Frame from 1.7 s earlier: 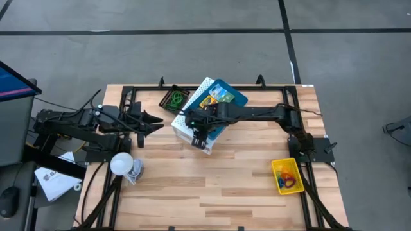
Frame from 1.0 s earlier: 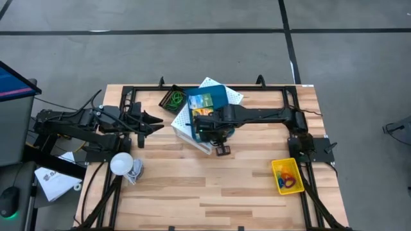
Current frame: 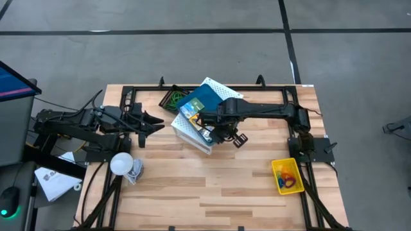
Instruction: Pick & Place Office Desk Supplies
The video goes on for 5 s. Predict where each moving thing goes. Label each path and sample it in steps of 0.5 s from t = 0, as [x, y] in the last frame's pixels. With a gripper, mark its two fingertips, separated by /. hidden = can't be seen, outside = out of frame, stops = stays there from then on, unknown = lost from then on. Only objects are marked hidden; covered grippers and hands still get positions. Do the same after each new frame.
teal bin with small boxes: [204, 114] [203, 116] [201, 118] [201, 122] stops

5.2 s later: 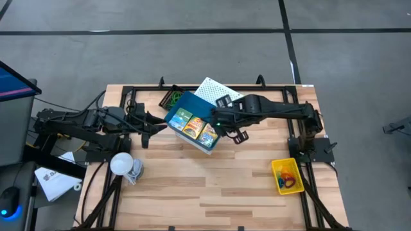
black basket with green cord: [175, 99] [175, 99] [175, 99] [175, 99] [175, 99] [174, 98] [172, 95] [171, 93] [170, 73] [184, 65] [201, 69]
robot's left gripper: [167, 121]/[168, 125] [156, 89]/[160, 92] [151, 71]/[157, 71] [161, 86]/[166, 86] [162, 92]/[167, 94] [163, 93]/[168, 95] [165, 97]/[169, 99] [166, 94]/[166, 94] [162, 70]/[162, 70] [176, 63]/[176, 63] [195, 70]/[195, 70]
robot's right gripper: [226, 122]/[225, 119] [225, 118]/[225, 115] [226, 109]/[228, 106] [232, 108]/[233, 105] [231, 106]/[232, 103] [230, 106]/[231, 103] [230, 105]/[230, 102] [230, 107]/[230, 104] [231, 110]/[232, 106] [235, 118]/[235, 115] [236, 119]/[236, 116]

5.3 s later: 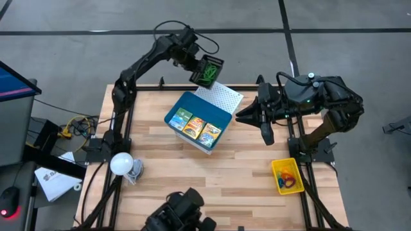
black basket with green cord: [207, 71] [209, 78] [210, 82] [209, 85] stops
robot's left gripper: [200, 72]/[200, 72] [203, 77]/[203, 77] [203, 81]/[203, 81] [203, 84]/[203, 84] [201, 85]/[201, 85] [201, 85]/[201, 85] [200, 83]/[204, 85] [201, 81]/[205, 82] [193, 63]/[198, 65] [159, 46]/[165, 48] [149, 62]/[154, 64]
robot's right gripper: [236, 120]/[236, 116] [237, 119]/[237, 115] [236, 119]/[236, 115] [236, 119]/[236, 115] [236, 119]/[236, 115] [236, 119]/[236, 116] [237, 122]/[237, 118] [237, 122]/[237, 118] [237, 118]/[237, 114] [251, 140]/[253, 137] [276, 181]/[278, 179]

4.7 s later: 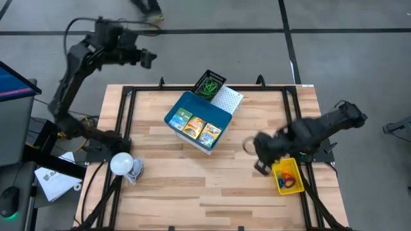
yellow basket with scissors: [288, 176] [288, 176] [288, 176] [288, 176] [288, 176] [288, 177] [280, 169] [262, 142] [259, 110] [258, 99] [268, 119]
robot's left gripper: [152, 54]/[158, 56] [155, 69]/[159, 71] [170, 80]/[173, 83] [173, 77]/[176, 80] [174, 79]/[176, 82] [174, 81]/[177, 83] [171, 80]/[174, 82] [166, 79]/[168, 82] [166, 79]/[168, 82] [161, 81]/[162, 85] [156, 86]/[158, 90]
robot's right gripper: [260, 160]/[262, 157] [288, 185]/[289, 182] [302, 199]/[302, 195] [292, 200]/[292, 197] [290, 194]/[290, 191] [288, 196]/[288, 193] [275, 187]/[275, 187] [253, 147]/[253, 147] [247, 106]/[247, 106] [247, 94]/[247, 94] [258, 126]/[258, 126]

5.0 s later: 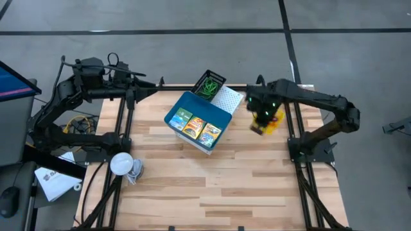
yellow basket with scissors: [268, 119] [259, 133] [253, 153] [247, 173] [248, 178] [250, 178] [251, 178] [251, 178] [250, 177] [247, 174] [243, 170]
robot's left gripper: [156, 86]/[158, 90] [158, 90]/[159, 94] [169, 96]/[170, 100] [169, 96]/[171, 100] [169, 97]/[170, 101] [169, 98]/[170, 102] [169, 97]/[170, 102] [169, 98]/[170, 102] [170, 96]/[171, 100] stops
robot's right gripper: [258, 126]/[258, 126] [270, 148]/[270, 148] [265, 170]/[265, 170] [260, 187]/[259, 187] [263, 194]/[258, 190] [255, 184]/[259, 178] [256, 189]/[260, 188] [253, 197]/[257, 197] [271, 191]/[275, 190] [266, 182]/[270, 181] [259, 165]/[263, 165]

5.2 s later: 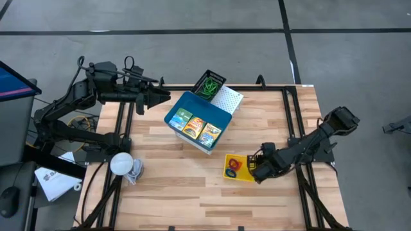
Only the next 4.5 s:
yellow basket with scissors: [241, 168] [241, 168] [240, 169] [245, 163] [260, 143] [269, 121] [259, 101] [252, 96] [244, 95] [237, 94]
robot's right gripper: [259, 160]/[263, 160] [253, 165]/[257, 166] [249, 172]/[253, 172] [254, 166]/[254, 166] [273, 133]/[273, 133] [274, 112]/[274, 112] [262, 90]/[262, 90] [250, 79]/[250, 79] [243, 79]/[243, 79] [238, 83]/[238, 83]

